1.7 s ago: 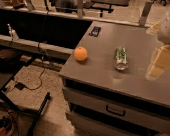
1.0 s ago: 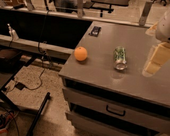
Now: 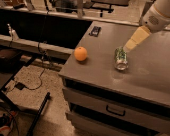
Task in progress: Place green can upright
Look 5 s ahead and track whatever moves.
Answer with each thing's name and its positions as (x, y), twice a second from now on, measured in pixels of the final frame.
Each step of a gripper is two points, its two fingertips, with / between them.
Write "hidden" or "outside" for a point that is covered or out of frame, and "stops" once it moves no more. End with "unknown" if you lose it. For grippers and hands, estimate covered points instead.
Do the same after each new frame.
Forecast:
green can: (121, 58) (121, 58) (121, 58) (121, 58) (121, 58) (121, 58) (120, 58) (119, 59) (122, 57) (125, 55) (128, 54)
robot gripper: (125, 50)/(149, 33) (114, 47)/(147, 37) (108, 48)/(143, 42) (104, 52)/(139, 48) (101, 56)/(135, 53) (101, 57)/(134, 54) (103, 58)/(130, 55) (108, 58)/(126, 55) (112, 56)/(127, 53) (113, 52)/(128, 49) (115, 50)/(130, 46)

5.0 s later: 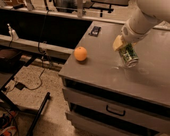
green can: (128, 54) (128, 54) (134, 48) (143, 40) (146, 37) (147, 36) (146, 36) (146, 35) (144, 36) (141, 38) (134, 47)
robot gripper: (115, 50)/(130, 46) (115, 50)/(130, 46) (121, 43)/(134, 39) (130, 33)/(140, 29) (135, 27)/(143, 24) (137, 25)/(143, 22) (137, 25)/(142, 21) (139, 26)/(142, 19) (137, 29)/(140, 20) (134, 33)/(138, 22) (128, 42)/(131, 32)

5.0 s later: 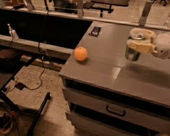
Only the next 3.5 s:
green can: (134, 47) (129, 52) (124, 56) (120, 58) (119, 58) (119, 59) stops
robot gripper: (128, 42)/(131, 32) (122, 48)/(125, 37) (117, 52)/(119, 41) (113, 54)/(115, 43) (112, 54)/(113, 44) (113, 59)/(115, 41) (114, 64)/(117, 38) (114, 67)/(118, 37)

